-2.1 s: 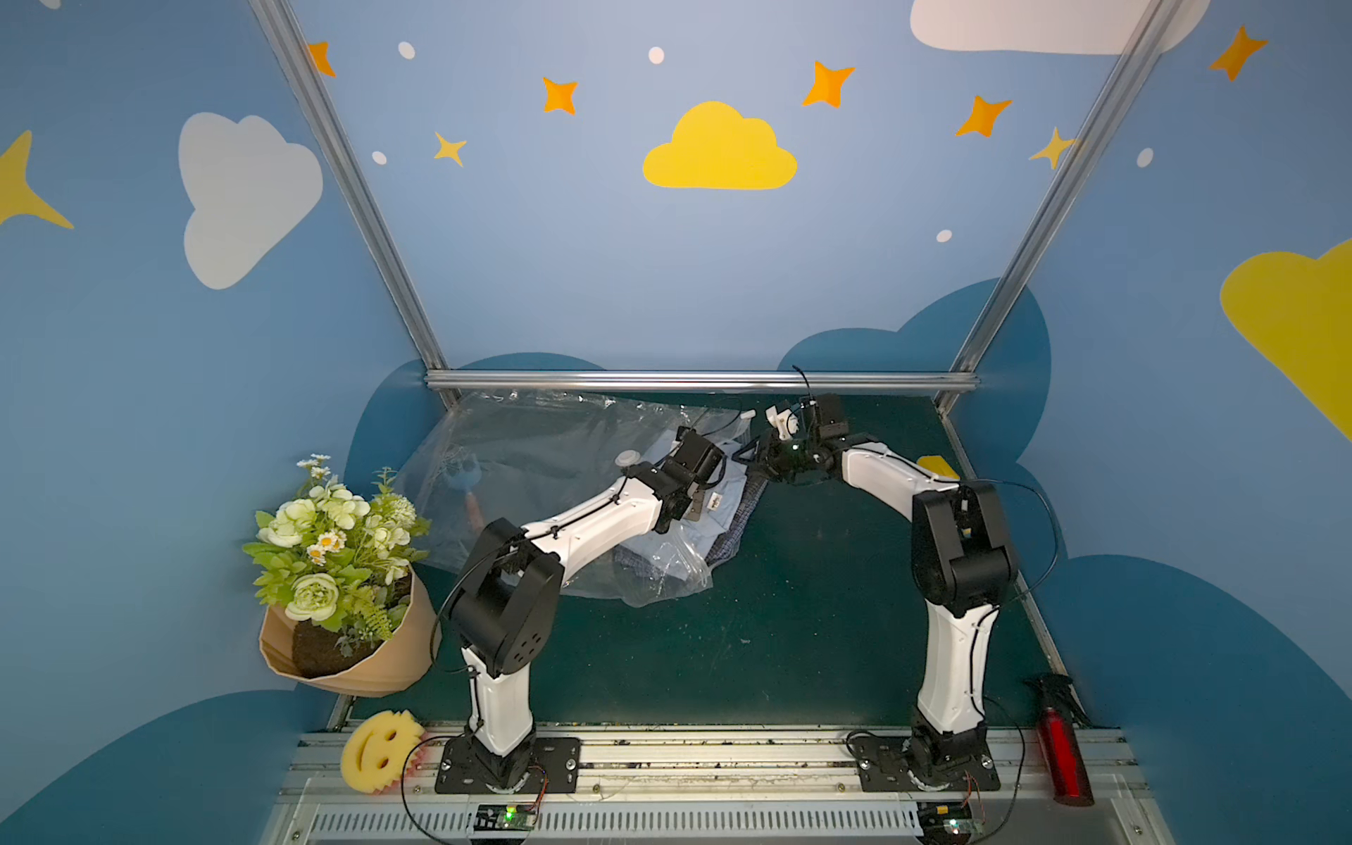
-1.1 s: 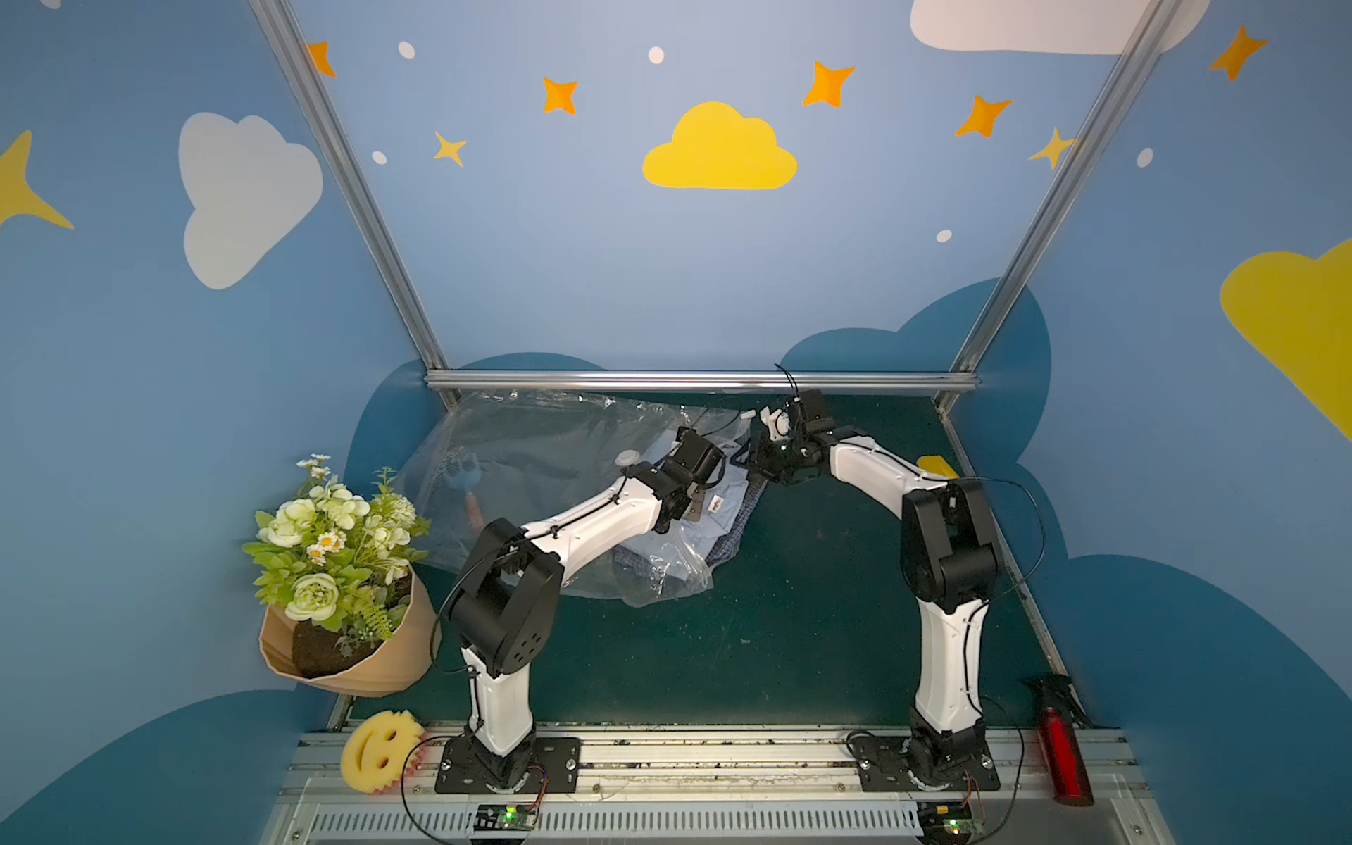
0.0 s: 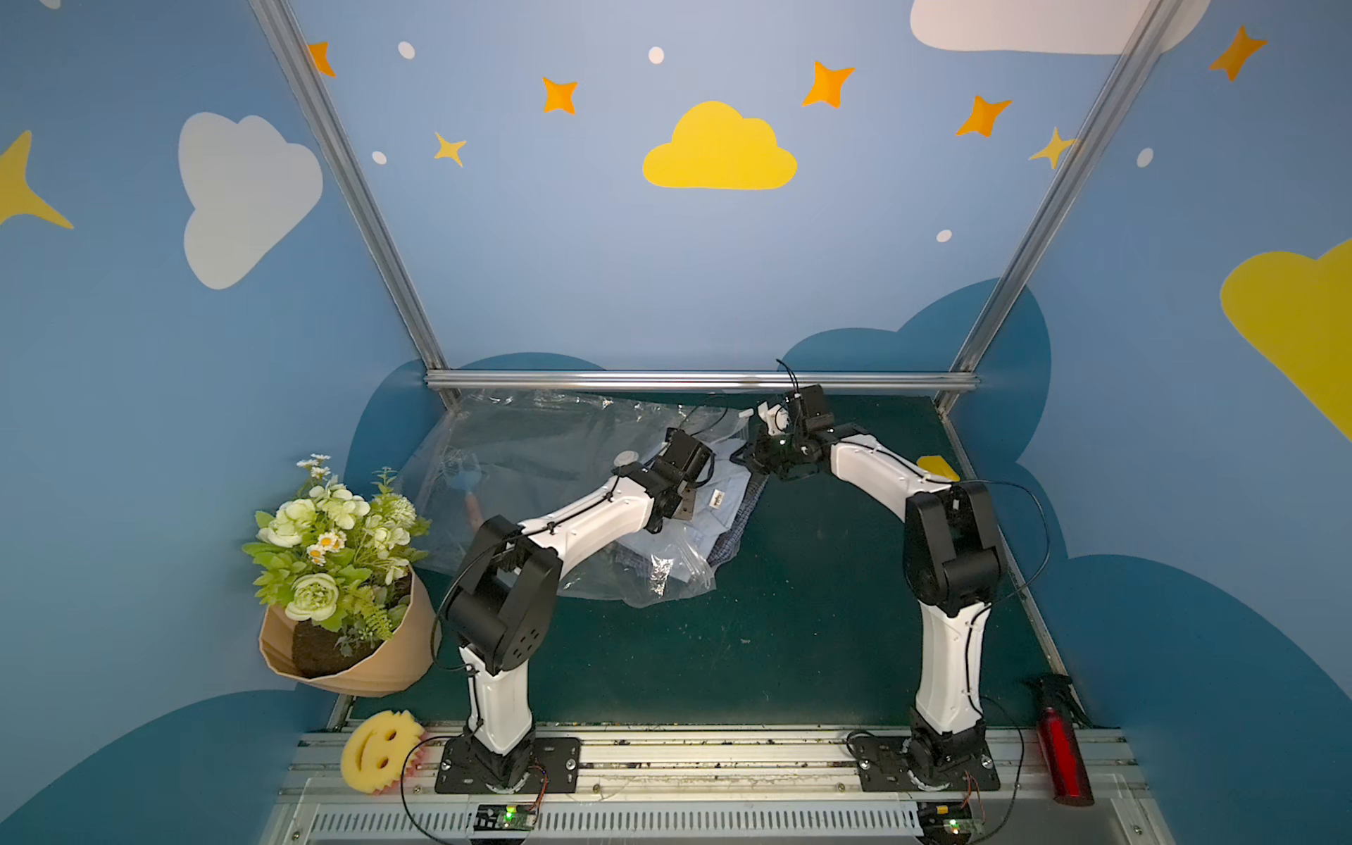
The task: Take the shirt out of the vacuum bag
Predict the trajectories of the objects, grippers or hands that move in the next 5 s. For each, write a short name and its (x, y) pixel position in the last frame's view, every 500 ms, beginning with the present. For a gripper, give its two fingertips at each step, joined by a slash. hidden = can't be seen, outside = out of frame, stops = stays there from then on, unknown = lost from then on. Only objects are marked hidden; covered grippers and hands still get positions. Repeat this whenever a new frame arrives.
light blue folded shirt: (687, 505) (713, 502) (751, 508) (791, 517) (824, 521) (853, 510) (858, 501) stops
robot's left gripper: (657, 491)/(679, 497) (656, 487)/(686, 494) (645, 482)/(673, 486) (651, 482)/(680, 487) (696, 480)/(730, 489) (752, 507)/(783, 519) (779, 523)/(808, 532) (798, 527)/(827, 536) (803, 537)/(832, 545) (811, 545)/(840, 554) (776, 500)/(811, 510)
robot's right gripper: (734, 457)/(734, 457) (759, 451)/(759, 451) (811, 460)/(812, 461) (849, 472)/(849, 472) (874, 483)/(874, 483) (898, 464)/(898, 464) (891, 459)/(891, 459) (889, 455)/(890, 455) (883, 443)/(898, 444) (886, 438)/(907, 444) (862, 427)/(882, 434)

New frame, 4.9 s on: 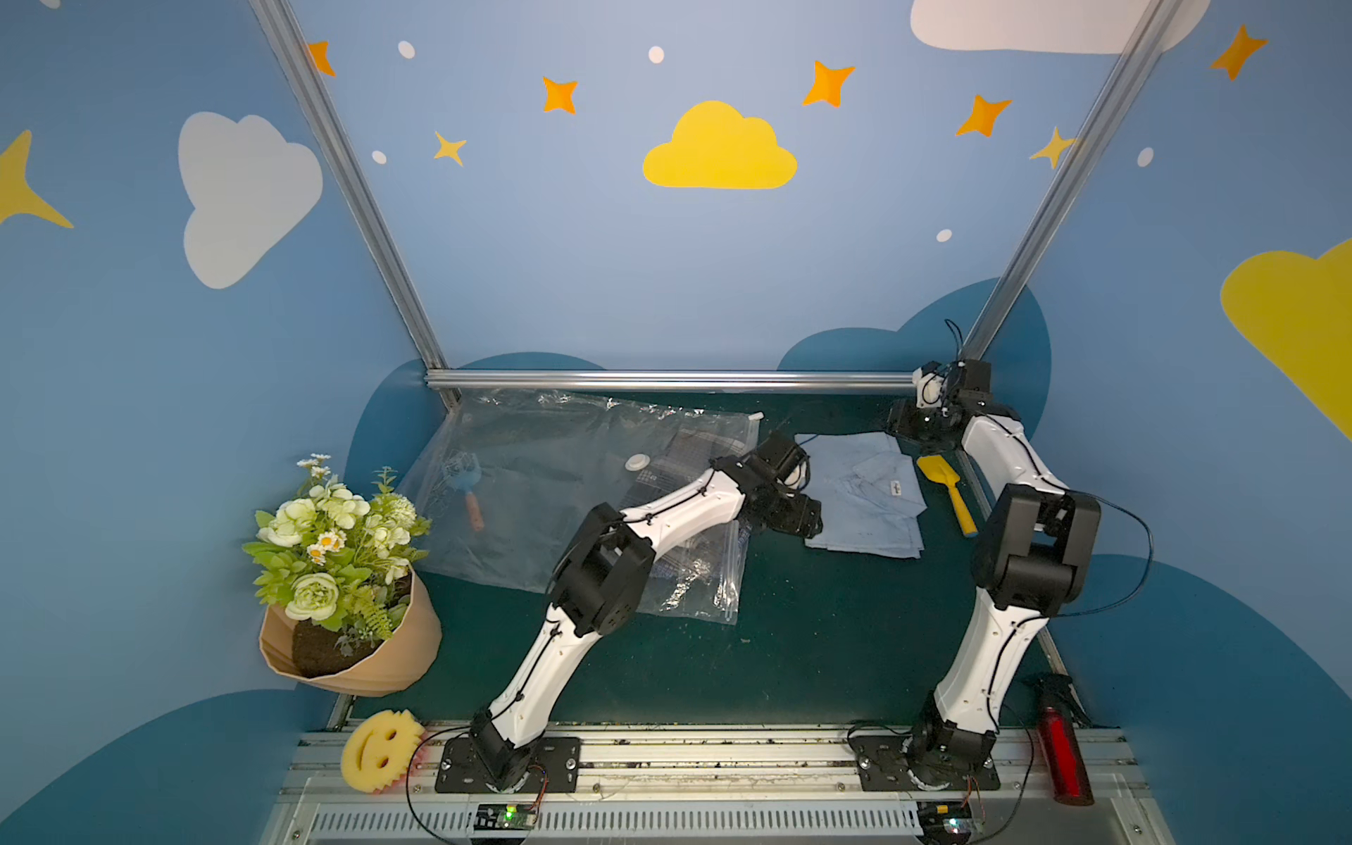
robot's left gripper: (785, 517)/(820, 528) (733, 490)/(770, 506) (718, 504)/(748, 524) (722, 511)/(741, 524) (728, 514)/(731, 517) (728, 496)/(728, 496) (729, 499)/(729, 499) (726, 504)/(726, 504) (727, 502)/(727, 502) (726, 502)/(726, 502) (688, 475)/(729, 484)
robot's right gripper: (875, 421)/(896, 428) (804, 461)/(816, 471) (785, 465)/(794, 475) (777, 470)/(785, 480) (761, 474)/(769, 484) (754, 477)/(764, 488) (748, 477)/(754, 484) (744, 478)/(747, 482) (744, 479)/(753, 486) (742, 481)/(748, 486) (746, 474)/(746, 474)

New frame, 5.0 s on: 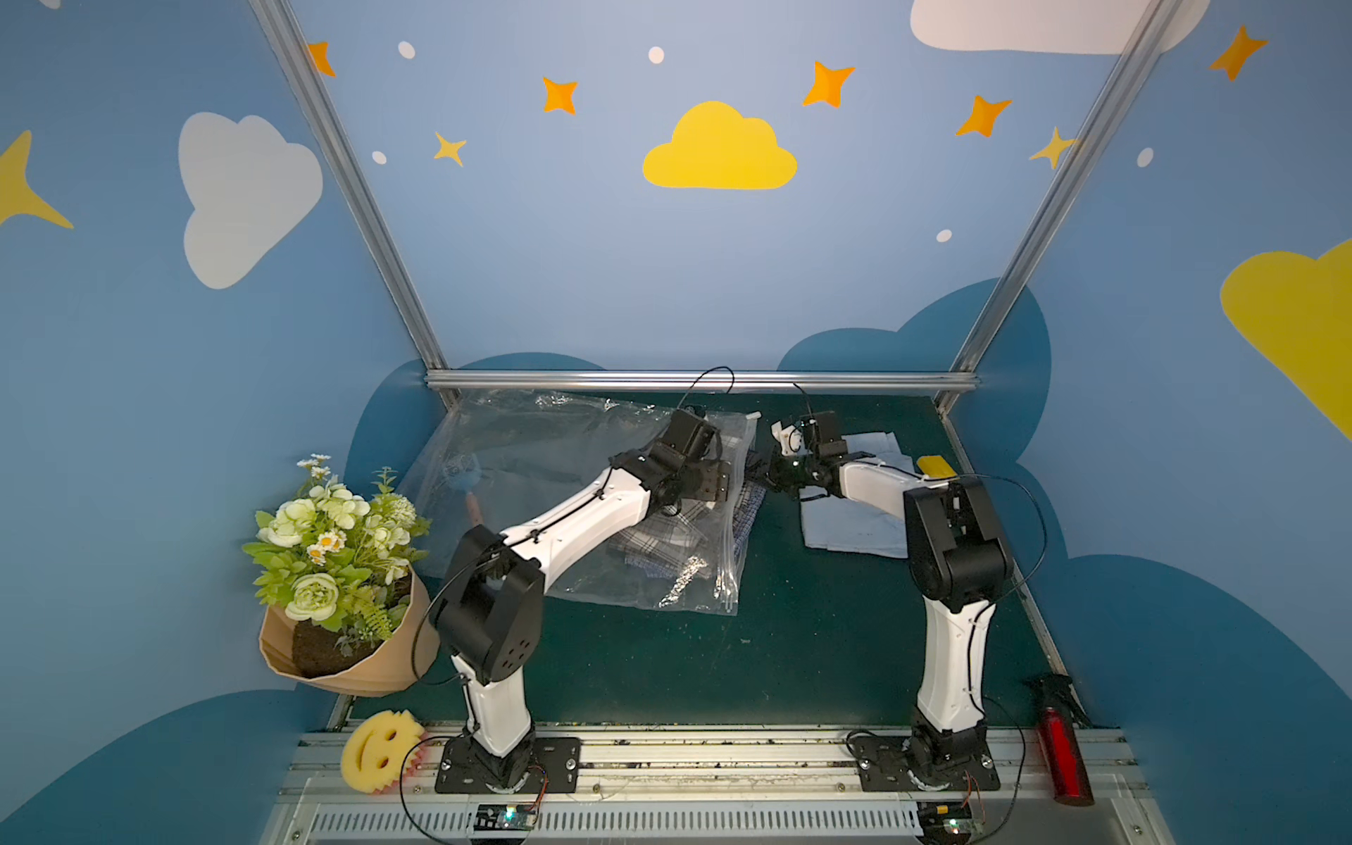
grey plaid folded shirt: (678, 505) (678, 501) (678, 501) (678, 501) (704, 501) (741, 502) (794, 514) (810, 520) stops
robot's left gripper: (685, 469)/(727, 478) (603, 474)/(617, 470) (598, 479)/(598, 479) (603, 477)/(603, 477) (605, 474)/(605, 474) (606, 474)/(606, 474) (608, 473)/(608, 473) (617, 475)/(628, 470) (726, 462)/(752, 465) (749, 521)/(773, 523) (751, 527)/(773, 529)
robot's right gripper: (746, 473)/(746, 473) (740, 456)/(740, 456) (740, 462)/(740, 462) (744, 462)/(744, 463) (766, 453)/(766, 453) (801, 453)/(801, 453) (854, 476)/(854, 476) (874, 488)/(874, 488) stops

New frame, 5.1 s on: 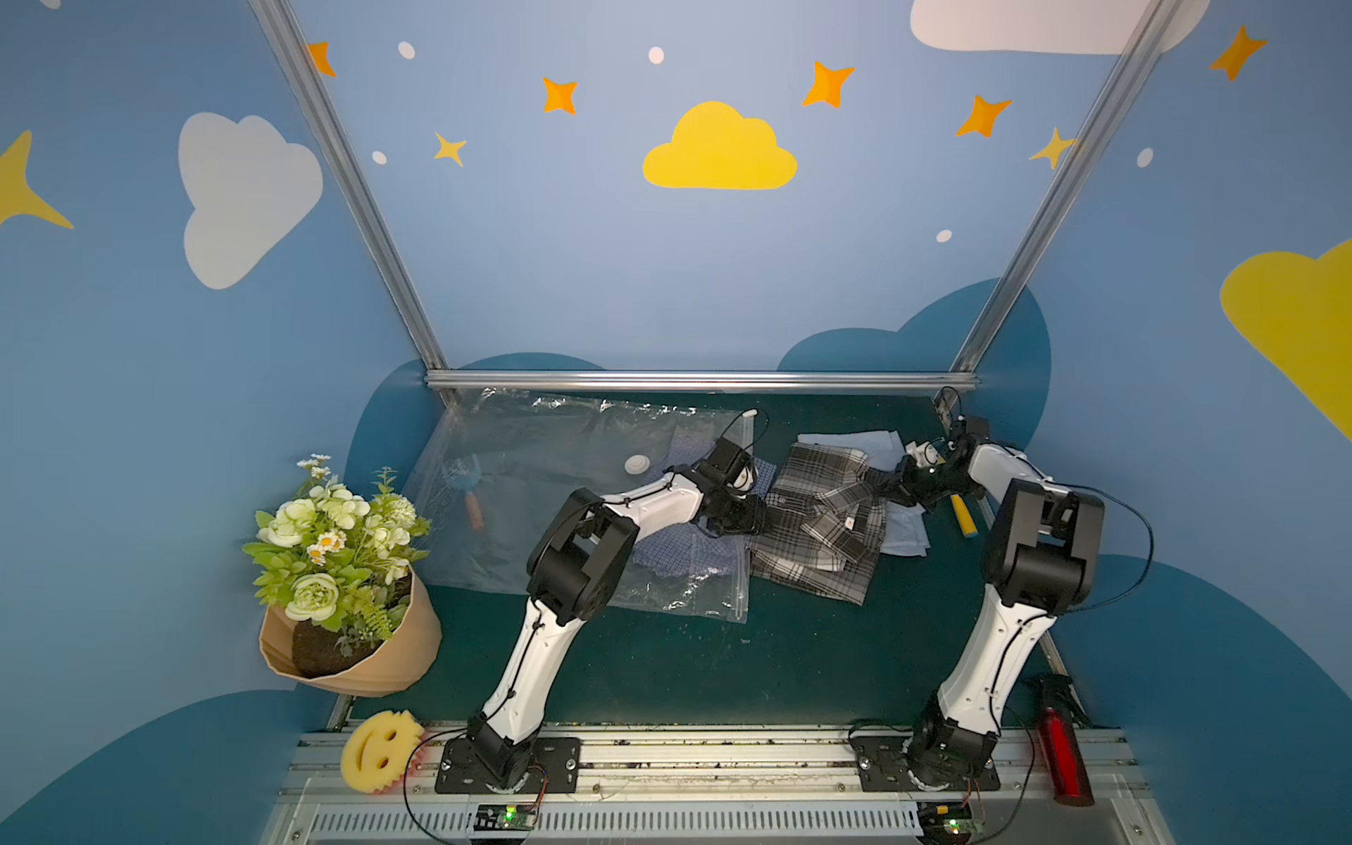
grey plaid folded shirt: (818, 522) (820, 522) (820, 522) (823, 519) (836, 498) (859, 461) (864, 466) (866, 470) (864, 476) stops
robot's left gripper: (752, 528)/(773, 530) (758, 534)/(774, 537) (766, 540)/(770, 540) (770, 536)/(770, 536) (795, 511)/(796, 511) (818, 494)/(818, 494) (824, 493)/(824, 493) (827, 502)/(828, 502) (818, 506)/(829, 507) (804, 514)/(820, 516) (773, 484)/(790, 485)
robot's right gripper: (875, 492)/(875, 493) (873, 493)/(873, 493) (872, 491)/(872, 491) (870, 490)/(870, 490) (878, 461)/(878, 461) (900, 412)/(900, 412) (900, 424)/(900, 424) (897, 426)/(897, 426) (894, 435)/(895, 436) (902, 429)/(913, 440) (899, 413)/(905, 420)

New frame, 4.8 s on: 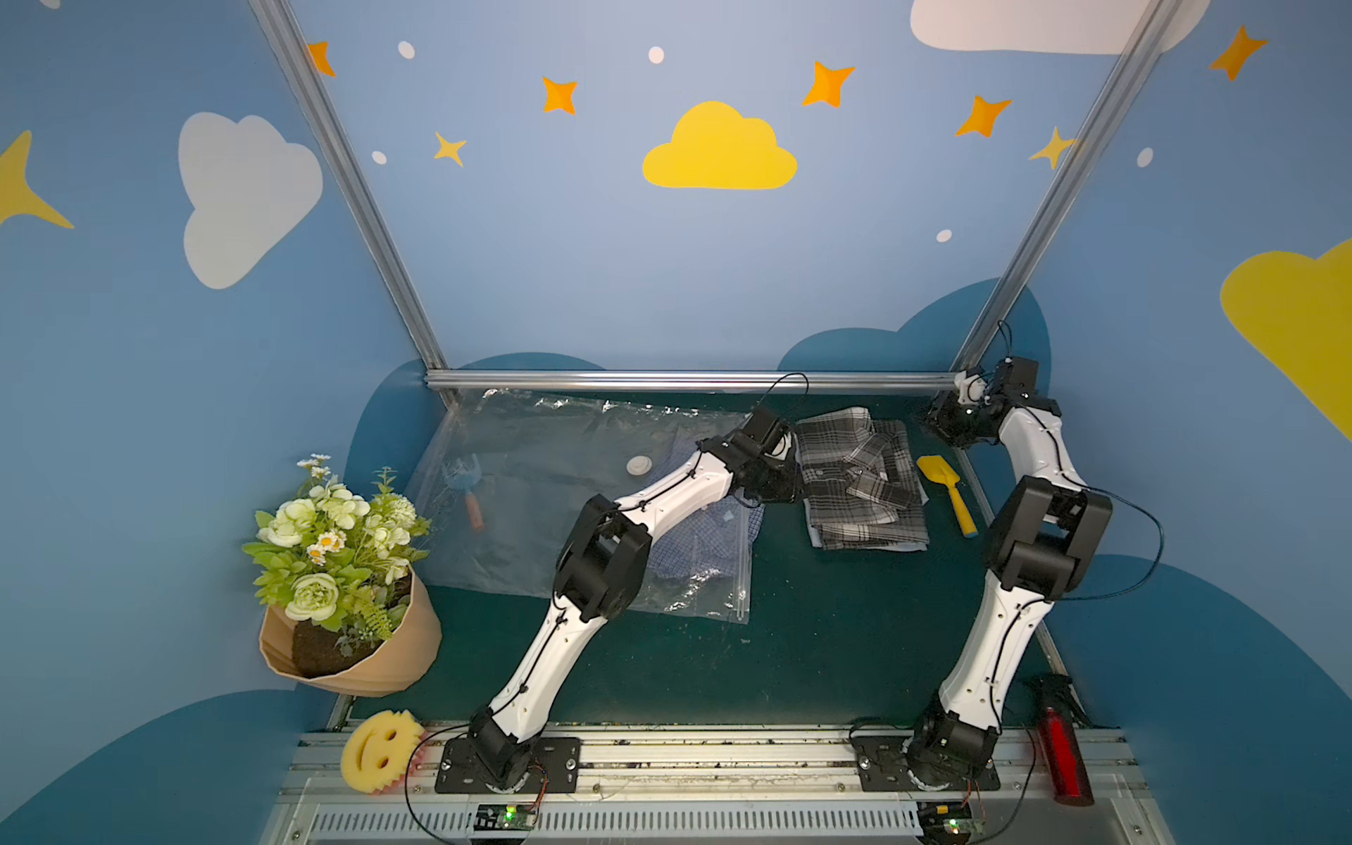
robot's left gripper: (792, 491)/(807, 492) (750, 494)/(767, 494) (736, 496)/(768, 501) (717, 498)/(754, 507) (724, 502)/(761, 517) (721, 510)/(743, 521) (728, 509)/(731, 511) (723, 500)/(724, 500) (722, 502)/(723, 503) (703, 498)/(736, 508) (642, 475)/(676, 474)
robot's right gripper: (910, 416)/(919, 424) (891, 433)/(895, 440) (897, 432)/(901, 440) (857, 451)/(863, 459) (824, 487)/(833, 498) (815, 488)/(823, 498) (778, 483)/(790, 493) (751, 496)/(763, 507) (748, 494)/(756, 502) (751, 495)/(751, 495) (748, 489)/(748, 489)

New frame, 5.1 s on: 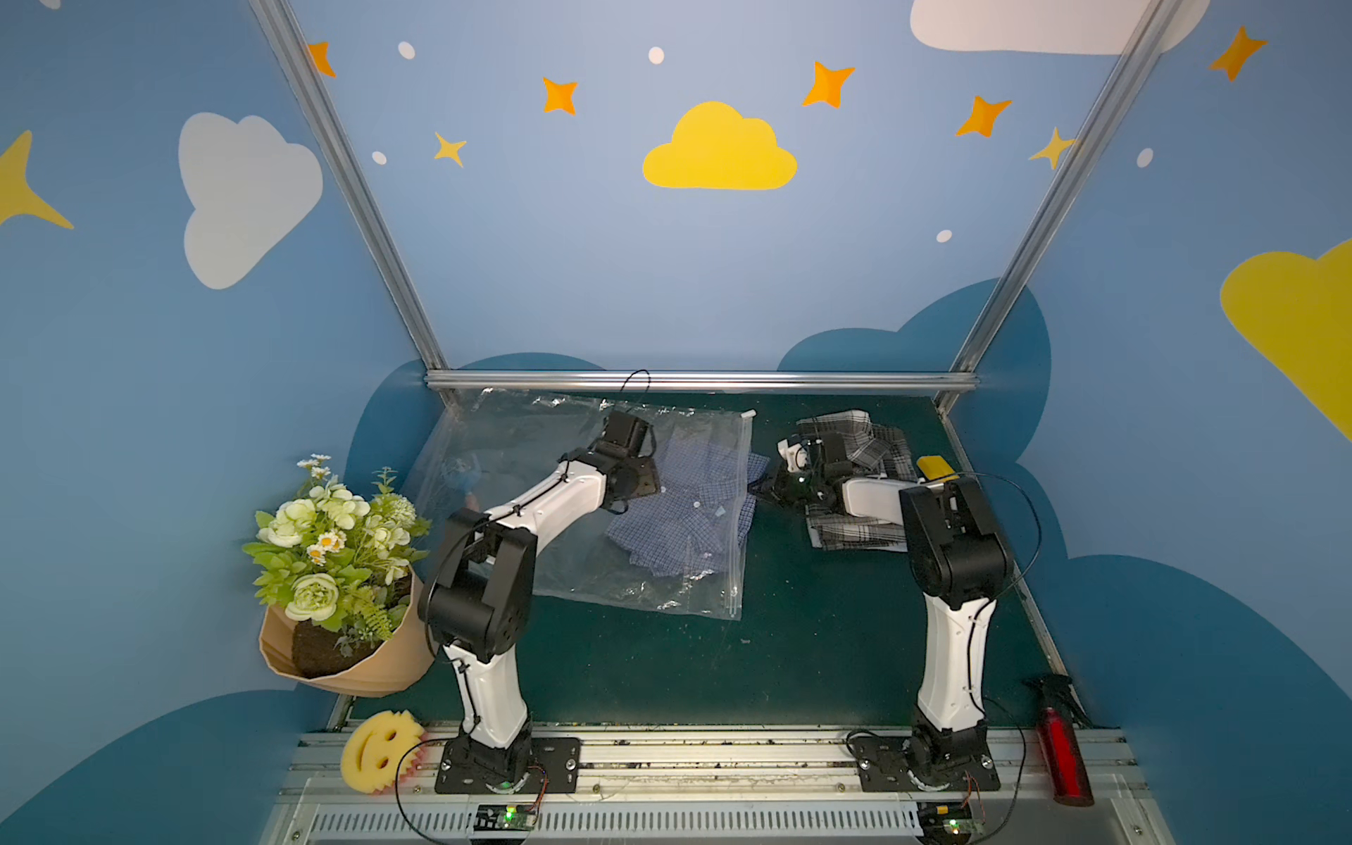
dark blue checked shirt: (687, 507) (687, 507) (687, 507) (717, 505) (752, 511) (783, 517) (803, 521) stops
robot's left gripper: (621, 485)/(654, 480) (601, 496)/(619, 489) (603, 491)/(614, 486) (607, 487)/(617, 482) (607, 485)/(618, 480) (608, 484)/(619, 480) (617, 493)/(638, 487) (728, 478)/(754, 480) (757, 509)/(780, 511) stops
robot's right gripper: (748, 488)/(748, 488) (747, 485)/(747, 485) (750, 488)/(750, 488) (773, 472)/(773, 473) (805, 479)/(805, 479) (843, 488)/(843, 488) (867, 492)/(867, 492) stops

